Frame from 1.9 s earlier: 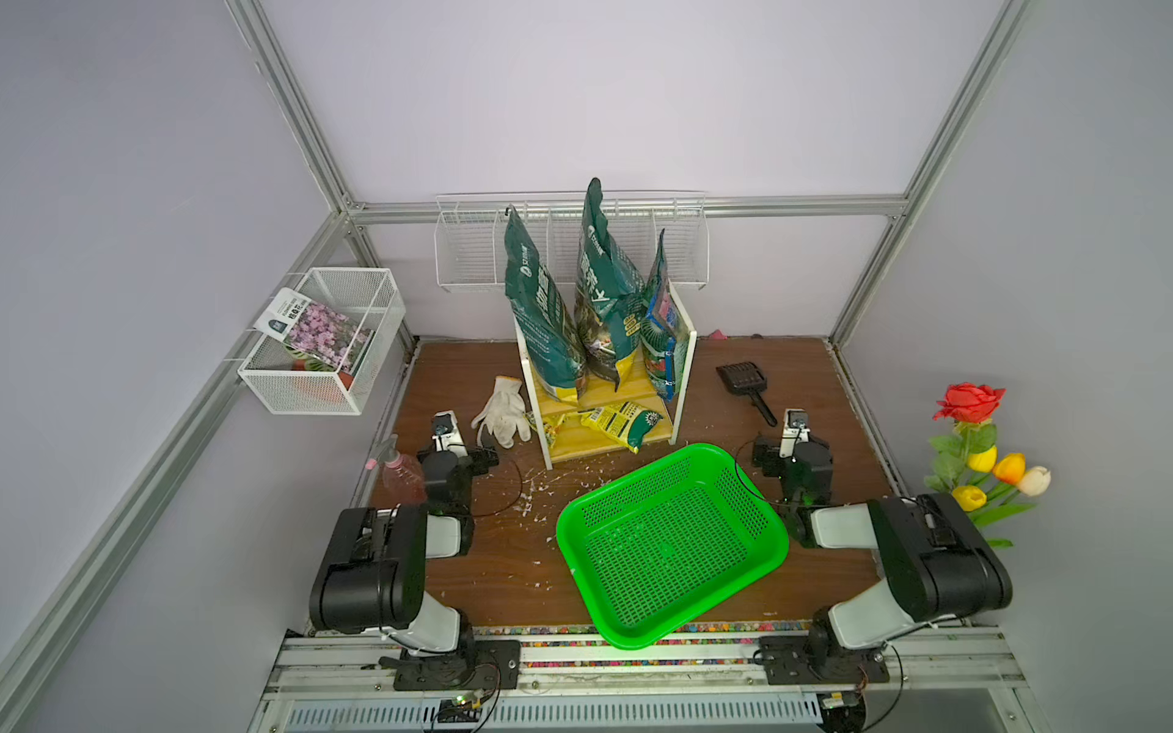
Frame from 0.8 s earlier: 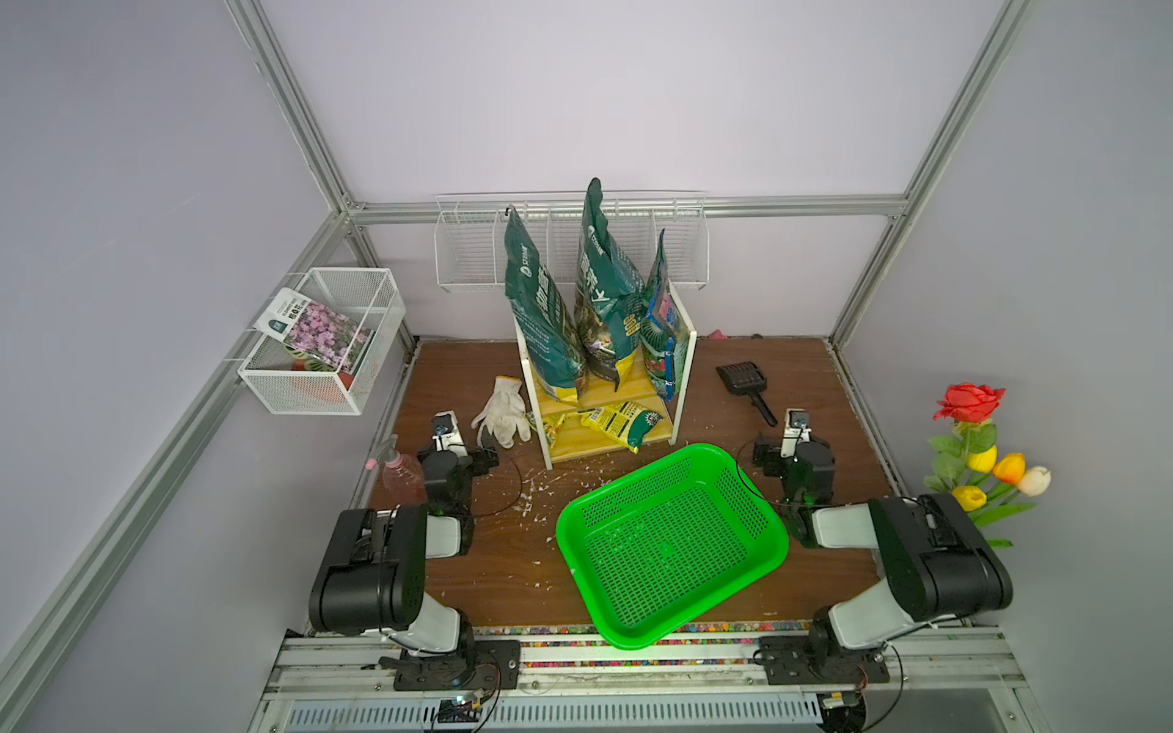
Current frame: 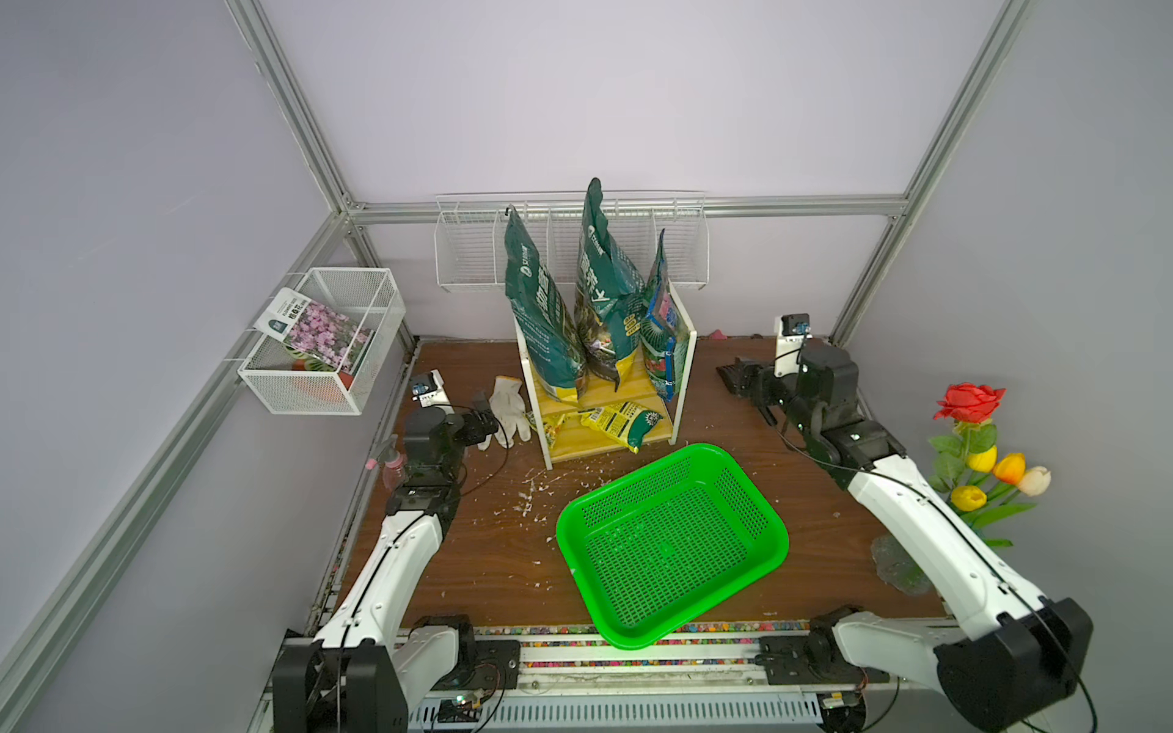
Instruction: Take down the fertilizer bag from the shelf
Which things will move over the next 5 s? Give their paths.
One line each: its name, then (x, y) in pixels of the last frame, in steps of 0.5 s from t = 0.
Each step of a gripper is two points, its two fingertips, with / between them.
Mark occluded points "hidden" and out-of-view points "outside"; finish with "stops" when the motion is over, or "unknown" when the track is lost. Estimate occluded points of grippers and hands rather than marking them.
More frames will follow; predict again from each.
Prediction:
small green and blue fertilizer bag: (660, 326) (660, 326) (660, 326) (660, 326) (658, 329) (655, 346) (662, 365) (687, 404) (708, 451) (722, 465) (721, 474)
robot's left gripper: (437, 405)/(484, 394) (466, 411)/(509, 403) (469, 412)/(511, 403) (468, 411)/(511, 402) (468, 410)/(510, 402) (467, 410)/(510, 401) (467, 410)/(509, 401) (467, 415)/(510, 406) (483, 434)/(519, 422) (524, 458)/(557, 447) (525, 456)/(557, 444)
robot's right gripper: (738, 360)/(784, 358) (672, 353)/(720, 333) (638, 330)/(683, 307) (644, 314)/(674, 299) (657, 305)/(658, 304) (649, 315)/(650, 314) (676, 329)/(677, 329) (700, 373)/(700, 373) (716, 423)/(717, 422) (726, 433)/(727, 433) (737, 441)/(738, 441)

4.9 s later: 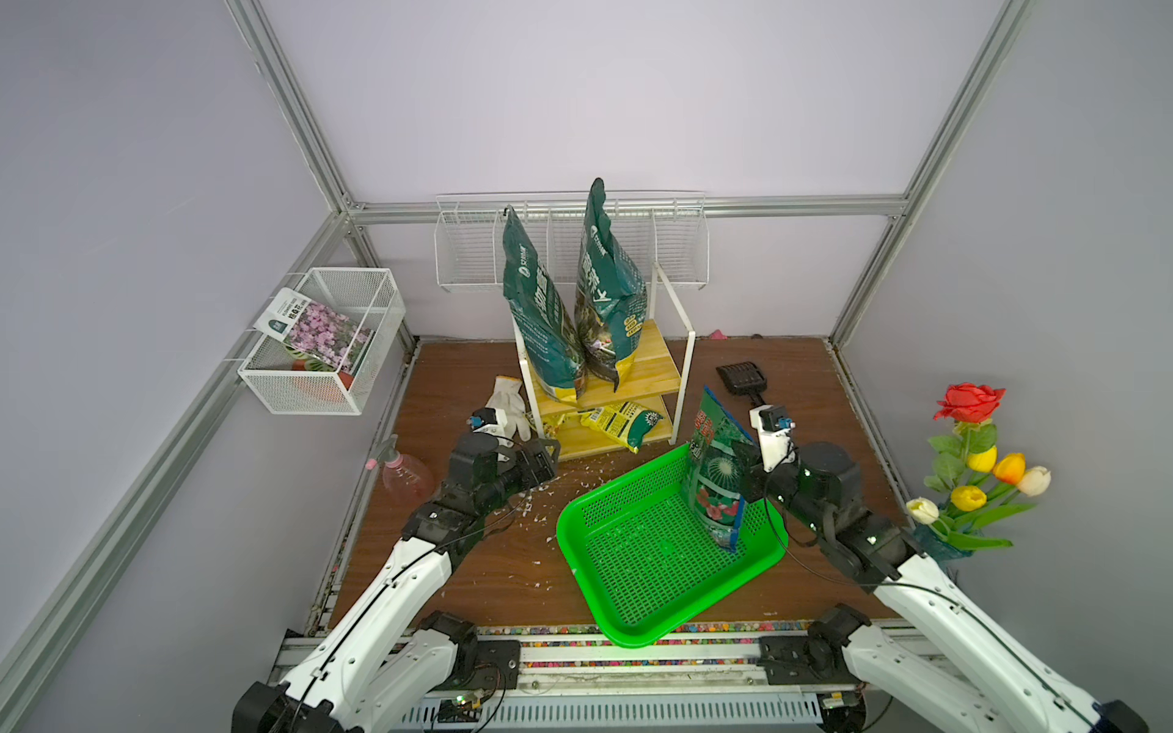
small green and blue fertilizer bag: (720, 473) (725, 479) (729, 486) (729, 491) stops
large dark green bag with picture: (609, 293) (609, 293) (609, 293) (609, 293) (608, 293) (608, 293) (607, 293) (607, 293) (607, 293) (612, 302) (628, 329)
robot's left gripper: (524, 456)/(557, 444) (525, 455)/(558, 443) (526, 455)/(558, 443) (521, 453)/(555, 442) (508, 437)/(549, 428) (498, 431)/(540, 423) (491, 434)/(536, 427) stops
robot's right gripper: (733, 443)/(734, 443) (740, 440)/(754, 438) (735, 442)/(770, 437) (723, 418)/(761, 410) (690, 361)/(729, 349) (637, 324)/(678, 305) (594, 278)/(635, 261) (609, 272)/(614, 270) (615, 271)/(616, 271) (620, 279)/(621, 279) (635, 305)/(636, 305)

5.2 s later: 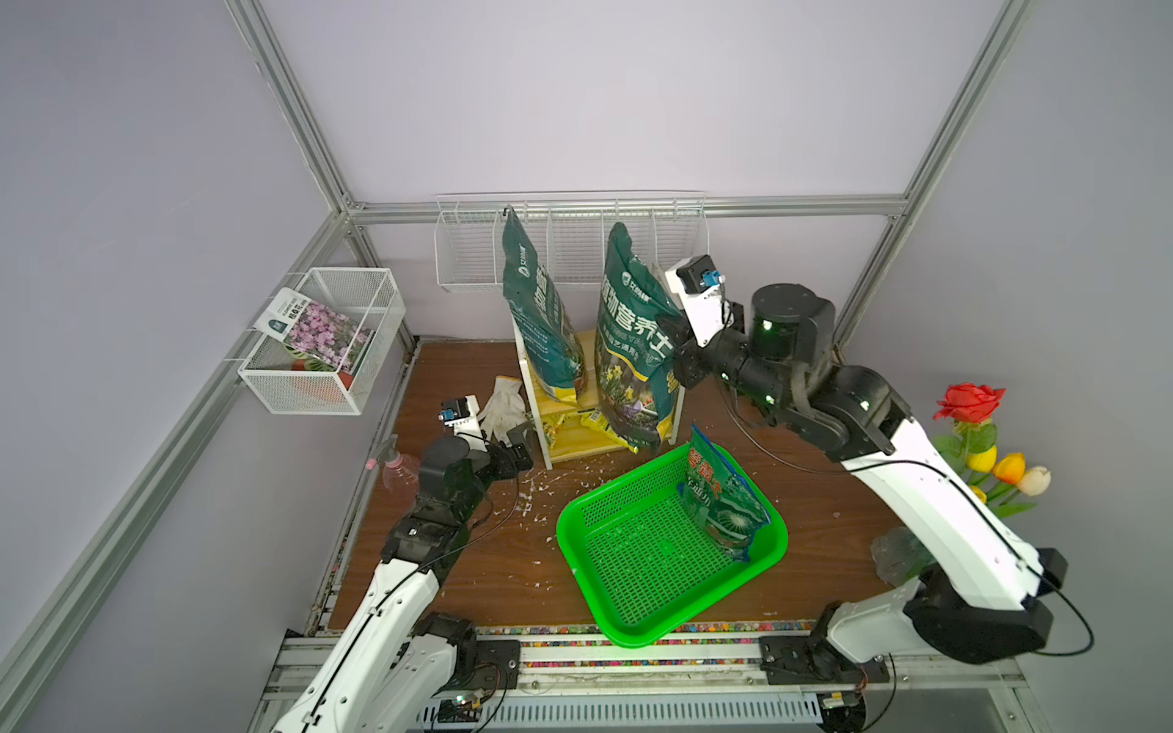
large dark green bag with picture: (636, 343) (656, 385) (677, 419) (681, 452) (685, 470) (689, 483) (691, 487) (687, 487) (686, 490) (691, 504) (693, 506)
robot's left gripper: (485, 431)/(529, 424) (487, 432)/(530, 425) (499, 439)/(539, 432) (527, 457)/(564, 451) (550, 467)/(585, 462) (561, 470)/(596, 464) (559, 467)/(595, 461) (558, 466)/(593, 459) (558, 464)/(592, 458) (572, 469)/(606, 464) (568, 466)/(603, 461)
robot's right gripper: (656, 317)/(657, 316) (675, 355)/(676, 354) (695, 393)/(696, 392) (695, 423)/(695, 422) (703, 451)/(704, 450) (716, 463)/(717, 463) (709, 467)/(724, 455) (695, 467)/(729, 441) (690, 464)/(729, 435) (692, 458)/(730, 428) (676, 434)/(715, 402)

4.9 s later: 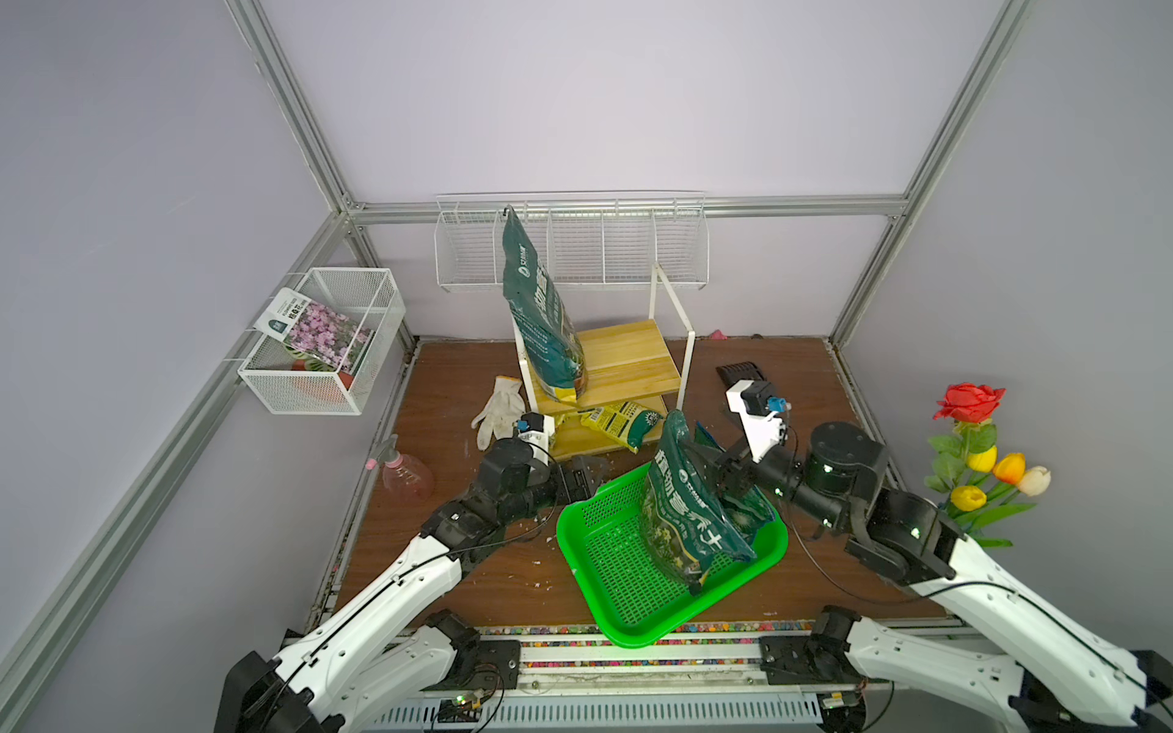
large teal bag with yellow bottom: (539, 312) (539, 312) (539, 312) (539, 312) (539, 312) (543, 314) (553, 322) (577, 369) (612, 432) (628, 462) (629, 494)
robot's left gripper: (570, 468)/(605, 464) (531, 426)/(576, 426) (510, 438)/(554, 432) stops
robot's right gripper: (680, 442)/(718, 411) (608, 374)/(648, 338) (522, 334)/(564, 295) (495, 335)/(533, 302) (508, 299)/(525, 287) (519, 289)/(520, 288) (535, 287)/(536, 287) (573, 317)/(574, 316) (605, 379)/(606, 378) (632, 404)/(632, 403) (638, 436)/(639, 436)

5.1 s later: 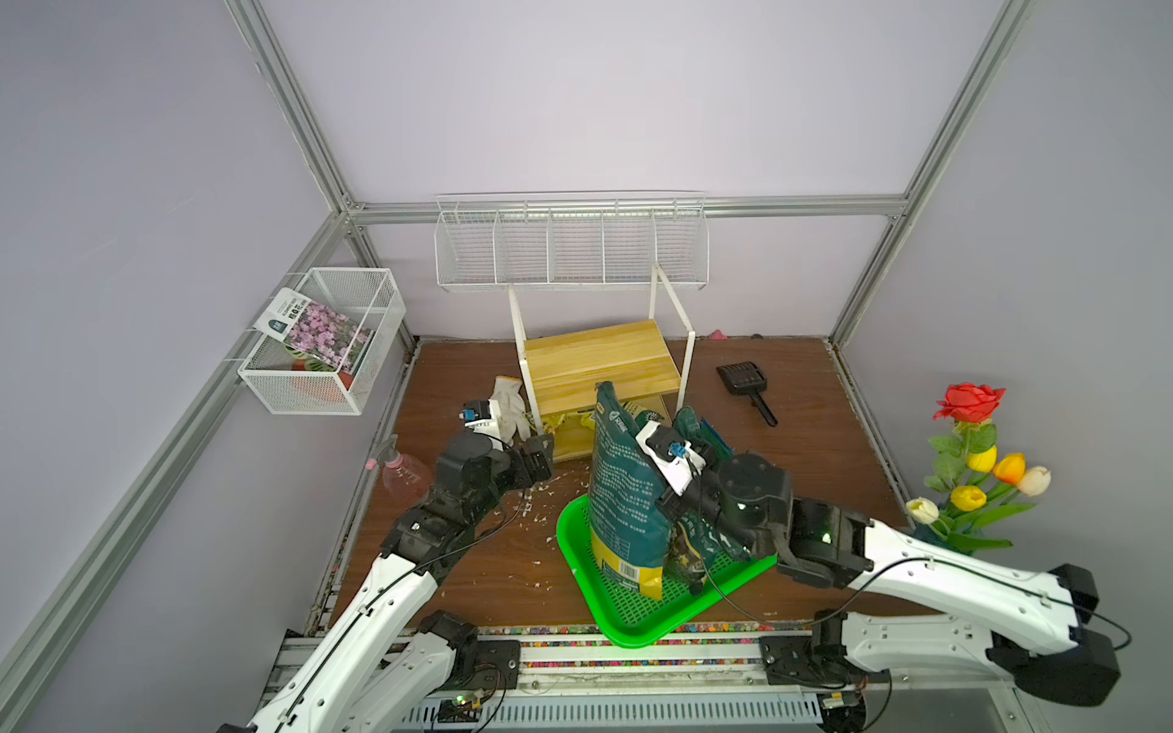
large teal bag with yellow bottom: (629, 498) (629, 513) (629, 522) (618, 548) stops
wooden shelf with white frame: (601, 376) (601, 376) (601, 376) (601, 376) (601, 376) (601, 376) (596, 376) (581, 383) (566, 388) (553, 391) (547, 392)
small yellow fertilizer bag: (607, 423) (607, 423) (607, 423) (607, 423) (607, 423) (607, 423) (607, 423) (596, 434) (582, 443) (567, 449) (559, 451)
robot's left gripper: (506, 444)/(551, 437) (505, 444)/(549, 437) (503, 442)/(548, 435) (502, 429)/(548, 423) (499, 398)/(547, 393) (501, 382)/(541, 377) (500, 374)/(527, 371) (466, 363)/(494, 359) (455, 348)/(474, 344) (433, 352)/(451, 349) (400, 354)/(444, 343)
robot's right gripper: (638, 445)/(638, 445) (639, 474)/(640, 474) (626, 507)/(652, 474) (628, 488)/(667, 437) (661, 378)/(708, 351) (661, 371)/(701, 356) stops

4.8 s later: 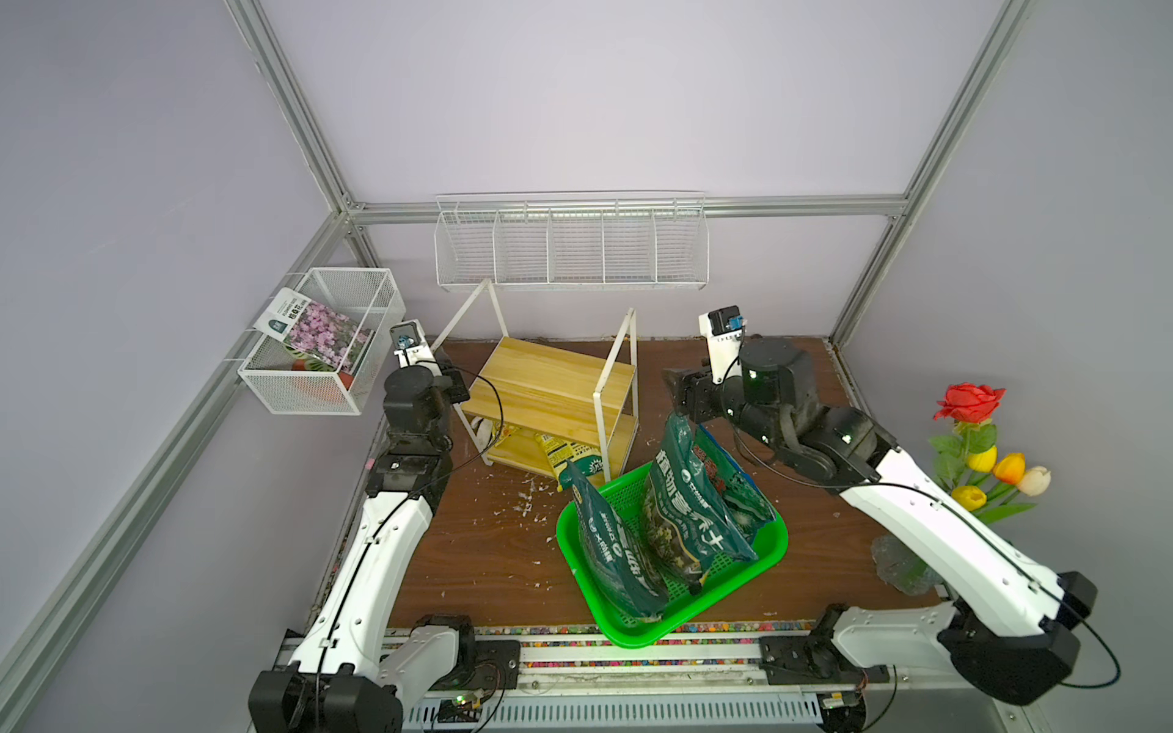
robot's left gripper: (421, 352)/(439, 349) (390, 363)/(441, 346) (455, 460)/(483, 437) (502, 493)/(507, 470) (512, 459)/(512, 441) (521, 445)/(519, 427) (520, 426)/(518, 407) (520, 435)/(516, 412) (518, 426)/(516, 421) (519, 423)/(519, 423) (517, 431)/(517, 431)
robot's right gripper: (664, 372)/(702, 363) (663, 378)/(701, 368) (662, 380)/(704, 370) (672, 384)/(714, 374) (674, 390)/(715, 379) (680, 386)/(722, 377) stops

